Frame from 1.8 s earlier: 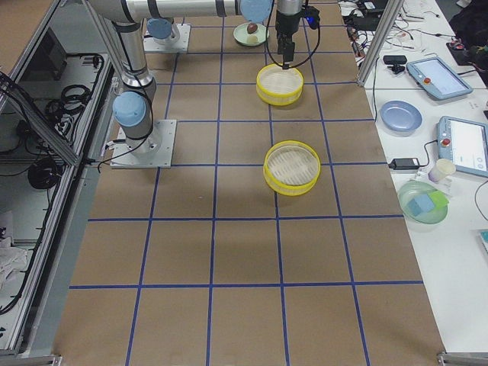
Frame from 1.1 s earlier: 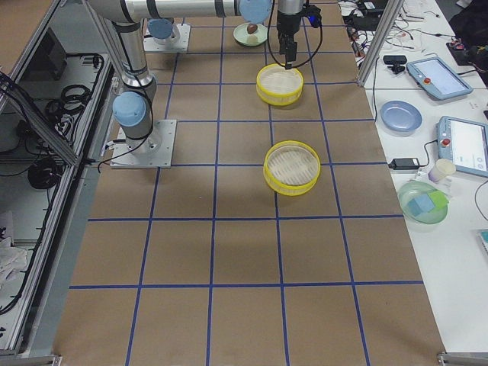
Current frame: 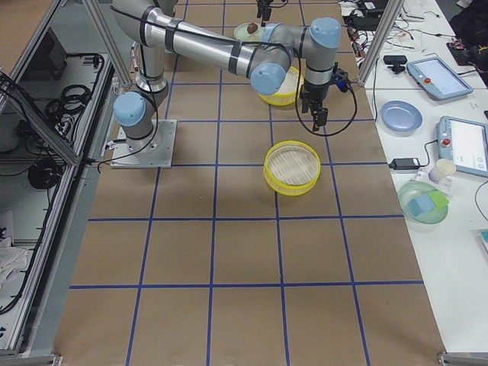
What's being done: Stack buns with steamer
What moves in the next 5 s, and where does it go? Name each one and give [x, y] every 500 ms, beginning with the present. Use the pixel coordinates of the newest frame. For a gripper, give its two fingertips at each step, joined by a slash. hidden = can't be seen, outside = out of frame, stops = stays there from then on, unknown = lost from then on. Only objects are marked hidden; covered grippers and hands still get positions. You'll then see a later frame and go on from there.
yellow steamer tier: [292, 168] [292, 168] [292, 168] [292, 168] [292, 168] [292, 168] [292, 168] [292, 166] [291, 164] [293, 133] [294, 89]
white bun: [252, 38] [252, 38] [252, 38] [260, 38] [277, 38] [290, 41] [286, 59] [282, 69] [278, 73] [278, 74] hidden
right gripper: [317, 130]/[307, 114] [318, 137]/[307, 121] [321, 149]/[309, 132] [322, 160]/[310, 143] [321, 166]/[309, 150] [319, 174]/[308, 157] [310, 186]/[301, 170] [305, 190]/[299, 178] [302, 187]/[300, 181] [302, 155]/[301, 150] [299, 108]/[298, 103]
left gripper: [258, 18]/[265, 24] [253, 28]/[260, 34] [251, 33]/[257, 38] [259, 33]/[264, 37] [276, 33]/[280, 36] [289, 35]/[293, 38] [285, 52]/[289, 54] [281, 59]/[287, 61] [278, 56]/[287, 58] [279, 33]/[288, 37] [271, 15]/[275, 18]

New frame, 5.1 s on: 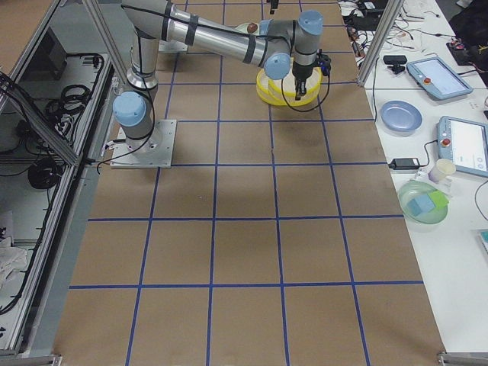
yellow steamer tier: [294, 82] [284, 67] [283, 71] stops
brown bun: [252, 28] hidden hidden hidden hidden hidden [272, 9] hidden hidden hidden hidden
right gripper: [298, 100]/[297, 95] [285, 80]/[285, 76] [283, 85]/[283, 80] [284, 90]/[284, 86] [283, 91]/[283, 86] [280, 92]/[281, 87] [279, 92]/[280, 86] [280, 91]/[280, 84] [281, 89]/[280, 81] [286, 75]/[285, 67] [281, 65]/[280, 58]
left gripper: [269, 11]/[273, 14] outside [250, 20]/[257, 25] [249, 25]/[256, 30] [256, 19]/[262, 23] [264, 12]/[270, 15] [272, 9]/[278, 12] [280, 14]/[286, 16] [287, 20]/[293, 23] [289, 37]/[296, 39] [286, 39]/[297, 41]

